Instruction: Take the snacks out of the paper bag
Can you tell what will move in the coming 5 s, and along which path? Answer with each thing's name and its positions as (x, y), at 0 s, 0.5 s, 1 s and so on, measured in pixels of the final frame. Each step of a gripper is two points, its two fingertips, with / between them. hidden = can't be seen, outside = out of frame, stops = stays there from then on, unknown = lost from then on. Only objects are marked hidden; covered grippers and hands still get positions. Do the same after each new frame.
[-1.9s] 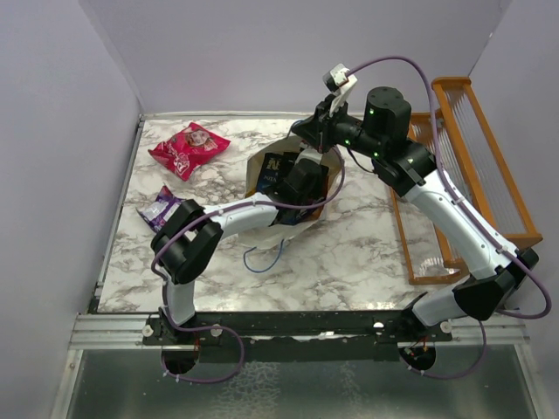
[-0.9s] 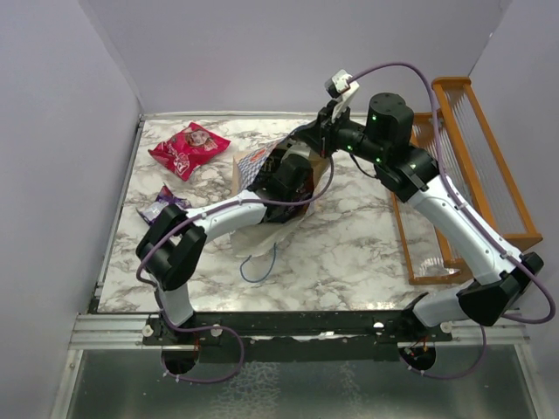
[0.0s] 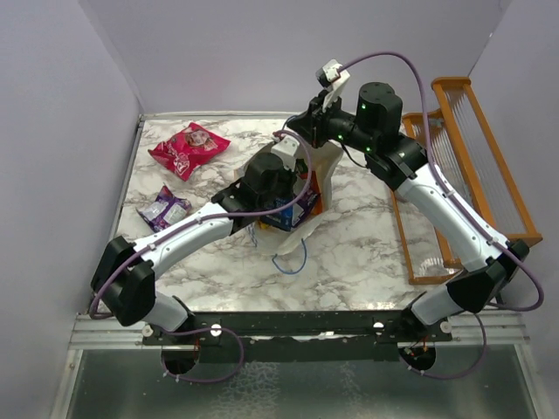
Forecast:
checkered paper bag: (293, 196) (295, 186) (296, 177) (298, 175) (305, 180) (310, 183) (313, 182) (311, 183) (302, 184) (285, 192) (282, 191)
blue Kettle chips bag: (283, 199) (286, 176) (288, 153) (270, 124) (216, 151) (166, 181) (145, 211) (151, 234) (154, 242) stops
purple snack packet with white label: (299, 204) (293, 196) (287, 188) (287, 186) (296, 188) (307, 190) (314, 191) (313, 192) (310, 196) (299, 201) (289, 198)
green Fox's candy packet: hidden hidden (295, 178) (297, 180) (303, 183) (315, 185) (321, 186) (320, 186) (318, 187) (306, 187) (296, 191)
small yellow candy packet: (265, 223) (261, 213) (257, 202) (256, 196) (263, 192) (275, 189) (282, 188) (282, 189) (280, 193) (269, 199) (252, 200)
small dark snack packet: hidden hidden hidden (296, 166) (311, 170) (328, 175) (335, 177) (335, 177) (334, 176) (315, 173) (292, 171)
robot's left gripper: (296, 177)/(296, 177) (303, 173)/(303, 174) (299, 148)/(299, 148) (261, 88)/(261, 88) (197, 87)/(197, 87) (166, 166)/(166, 166) (154, 200)/(154, 200) (162, 212)/(174, 209) (171, 152)/(200, 145) (253, 161)/(268, 164) (306, 208)/(319, 215)
robot's right gripper: (287, 123)/(288, 122) (292, 107)/(294, 106) (320, 108)/(321, 107) (329, 114)/(330, 113) (338, 112)/(340, 112) (347, 114)/(348, 114) (346, 118)/(347, 117) (345, 118)/(347, 118) (327, 112)/(328, 112) (290, 107)/(291, 106) (281, 112)/(281, 111)

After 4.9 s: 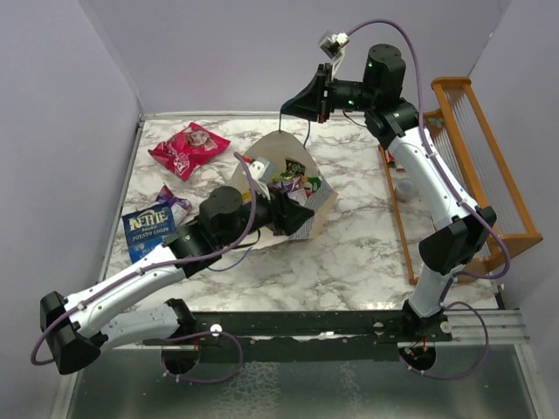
checkered paper bag: (281, 190) (286, 194) (284, 209) (281, 216) (280, 208) (281, 207) (281, 213) (283, 210) (290, 197) (296, 192) (301, 191)
purple snack packet with white label: (290, 196) (286, 206) (289, 214) (288, 218) (291, 218) (292, 220) (293, 227) (294, 225) (295, 218) (272, 200) (231, 174)
orange Fox's candy packet: hidden (297, 209) (298, 215) (295, 221) (299, 217) (299, 216) (301, 222) (303, 219) (307, 215) (310, 212) (312, 208)
green Fox's candy packet: (298, 189) (290, 196) (291, 199) (290, 202) (293, 199) (294, 198) (293, 203) (296, 202) (302, 199) (307, 197) (312, 196)
small yellow candy packet: (252, 200) hidden hidden hidden (247, 214) (253, 219) (261, 235) (262, 232) (259, 224) (264, 216) (274, 208)
small dark snack packet: (294, 169) (283, 177) (283, 177) (286, 178) (291, 177) (300, 176) hidden hidden (300, 172) (308, 172) (321, 173)
robot's left gripper: (300, 202)/(312, 209) (311, 214)/(329, 226) (265, 210)/(285, 223) (279, 219)/(286, 221) (288, 217)/(296, 219) (277, 200)/(294, 201) (271, 194)/(300, 199) (288, 199)/(294, 201) (294, 191)/(297, 192) (291, 189)/(294, 191) (216, 145)/(219, 146)
robot's right gripper: (281, 110)/(281, 109) (280, 127)/(280, 126) (279, 129)/(279, 128) (279, 117)/(279, 115) (280, 118)/(281, 117) (281, 121)/(282, 120) (280, 122)/(281, 121) (280, 124)/(281, 123) (294, 111)/(295, 110) (313, 102)/(314, 101) (322, 109)/(323, 108)

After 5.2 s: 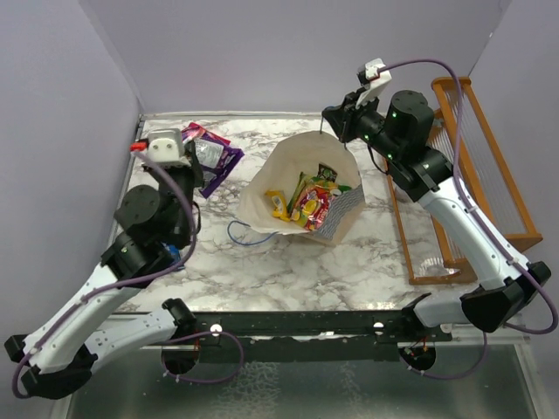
checkered paper bag: (303, 190) (302, 191) (301, 192) (301, 193) (298, 197) (296, 204) (296, 208) (296, 211) (296, 213) (298, 209) (311, 203)
purple snack packet with white label: (214, 163) (197, 173) (191, 204) (195, 239) stops
orange Fox's candy packet: (313, 207) (313, 207) (313, 208) (313, 208) (312, 211) (312, 216) (310, 218) (306, 213) (304, 210) (309, 213) (322, 208)
green Fox's candy packet: (314, 196) (314, 196) (314, 196) (314, 196) (313, 198) (310, 203) (304, 205) (300, 199) (298, 195) (304, 197) (319, 194)
small yellow candy packet: (278, 204) (278, 205) (278, 205) (277, 206) (274, 210) (270, 218) (266, 226) hidden hidden hidden hidden
small dark snack packet: (327, 174) (327, 174) (327, 174) (326, 174) (320, 175) (312, 177) (301, 178) (293, 176) (287, 174) (297, 174) (322, 170)
robot's left gripper: (190, 140)/(194, 140) (169, 145)/(172, 144) (172, 187)/(175, 186) (178, 221)/(182, 218) (179, 204)/(200, 194) (194, 152)/(215, 149) (247, 165)/(262, 172) (287, 188)/(300, 197) (300, 225)/(310, 232) (293, 228)/(303, 232) (302, 225)/(312, 229)
robot's right gripper: (323, 111)/(325, 110) (322, 112)/(324, 111) (321, 112)/(323, 111) (318, 114)/(320, 113) (308, 120)/(309, 118) (300, 125)/(302, 124) (295, 121)/(296, 119) (293, 121)/(294, 119) (289, 123)/(289, 121) (301, 115)/(302, 114) (306, 118)/(307, 116)

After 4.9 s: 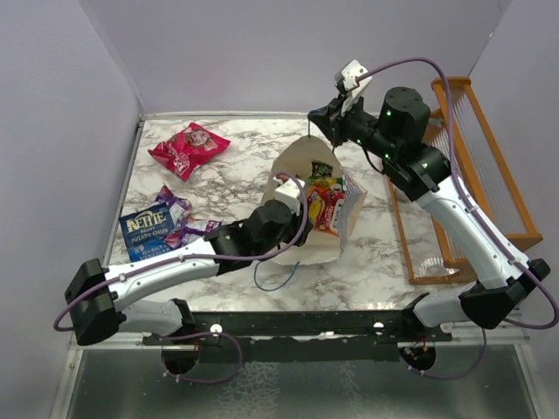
checkered paper bag: (312, 202) (310, 207) (310, 212) (313, 219) (313, 208) (306, 181) (301, 187) (299, 199) stops
orange Fox's candy packet: (321, 209) (325, 207) (323, 211) (321, 217) (321, 217) hidden (324, 186) (319, 198) (317, 199) (310, 200) (312, 200)
green Fox's candy packet: (319, 194) (320, 193) (318, 196) (313, 203) (313, 203) (319, 176) (317, 178) (316, 186) (313, 189) stops
small yellow candy packet: hidden hidden hidden (288, 243) (288, 242) (281, 171) (275, 183) (269, 196) hidden (284, 215) (285, 215)
small dark snack packet: (321, 170) (322, 172) (321, 172) hidden hidden (330, 161) hidden (312, 162) hidden hidden hidden
robot's left gripper: (302, 220)/(312, 225) (291, 228)/(301, 231) (304, 206)/(314, 209) (299, 199)/(315, 202) (290, 200)/(309, 202) (307, 182)/(325, 186) (299, 195)/(317, 201) (292, 201)/(310, 207) (291, 188)/(312, 193) (284, 184)/(304, 188) (297, 185)/(301, 186)
robot's right gripper: (308, 114)/(310, 113) (301, 133)/(302, 131) (299, 132)/(300, 131) (299, 133)/(300, 131) (308, 118)/(310, 116) (317, 94)/(319, 93) (308, 123)/(310, 122) (286, 134)/(287, 132) (282, 139)/(283, 137) (283, 133)/(285, 132) (284, 134)/(285, 132)

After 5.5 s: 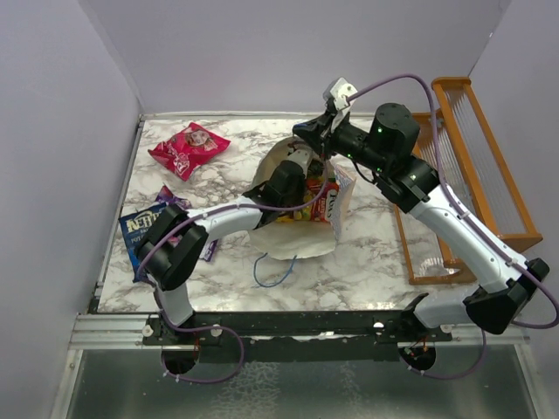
checkered paper bag: (300, 199) (306, 195) (307, 189) (311, 190) (315, 193) (317, 194) (316, 196) (301, 209) (290, 216) (294, 204) (312, 186)
orange Fox's candy packet: (314, 200) (319, 206) (317, 193) (281, 178) (236, 164) (213, 173) (204, 197) (213, 201) (215, 198) stops
green Fox's candy packet: (311, 190) (314, 208) (314, 207) (319, 207) (324, 207) (327, 207) (328, 207) (315, 209) (294, 223) (301, 219) (324, 188)
small yellow candy packet: (286, 216) (285, 221) (282, 218) (285, 214) (291, 212) (294, 210) (296, 210) (285, 217) (262, 242) (268, 234) (294, 197)
small dark snack packet: (315, 169) (317, 176) hidden hidden (342, 184) (344, 185) (347, 185) hidden (291, 196) (304, 193) (337, 166)
robot's left gripper: (303, 188)/(304, 189) (311, 191)/(312, 192) (297, 181)/(299, 182) (264, 139)/(266, 140) (202, 132)/(204, 132) (184, 161)/(186, 160) (187, 184)/(188, 184) (182, 193)/(195, 186) (188, 167)/(205, 162) (207, 151)/(222, 148) (253, 157)/(266, 158)
robot's right gripper: (293, 128)/(294, 127) (305, 120)/(306, 118) (320, 117)/(322, 116) (337, 118)/(339, 117) (347, 118)/(349, 117) (347, 119)/(349, 118) (335, 121)/(337, 120) (294, 128)/(295, 126) (281, 154)/(282, 152) (306, 119)/(307, 117) (307, 97)/(309, 95)

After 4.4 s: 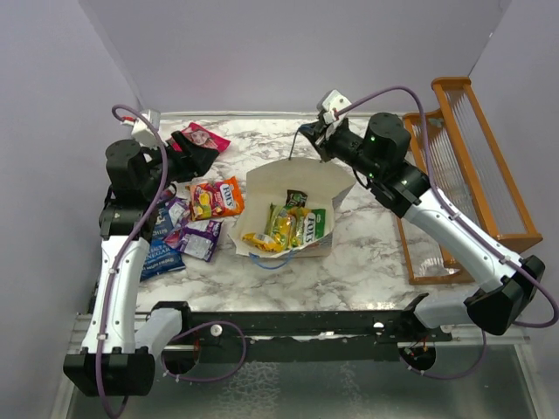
checkered paper bag: (290, 208) (312, 187) (314, 184) (316, 193) (315, 194) (306, 198) (302, 196) (307, 186) (310, 185) (300, 193) (301, 189)
green Fox's candy packet: (296, 226) (322, 191) (331, 176) (328, 181) (328, 181) (321, 192) (320, 195) (318, 187) (311, 198) (301, 209) (310, 200)
small yellow candy packet: (262, 242) (293, 200) (298, 186) (297, 193) (297, 193) hidden hidden hidden (283, 214) (276, 222) (283, 210)
small dark snack packet: (296, 199) (337, 166) hidden hidden hidden (321, 167) (321, 167) hidden (332, 186) (317, 190) (325, 175)
robot's left gripper: (202, 154)/(218, 150) (247, 155)/(260, 155) (272, 190)/(284, 193) (304, 221)/(315, 225) (296, 212)/(308, 210) (293, 212)/(298, 211) (283, 209)/(288, 208) (289, 196)/(294, 194) (287, 201)/(292, 200) (276, 198)/(285, 197) (290, 167)/(301, 164)
robot's right gripper: (299, 128)/(300, 126) (311, 92)/(313, 90) (304, 129)/(305, 127) (301, 130)/(302, 129) (303, 127)/(304, 125) (295, 127)/(296, 125) (293, 129)/(294, 127) (308, 104)/(310, 103) (300, 122)/(302, 121) (296, 118)/(297, 116) (307, 92)/(308, 90)

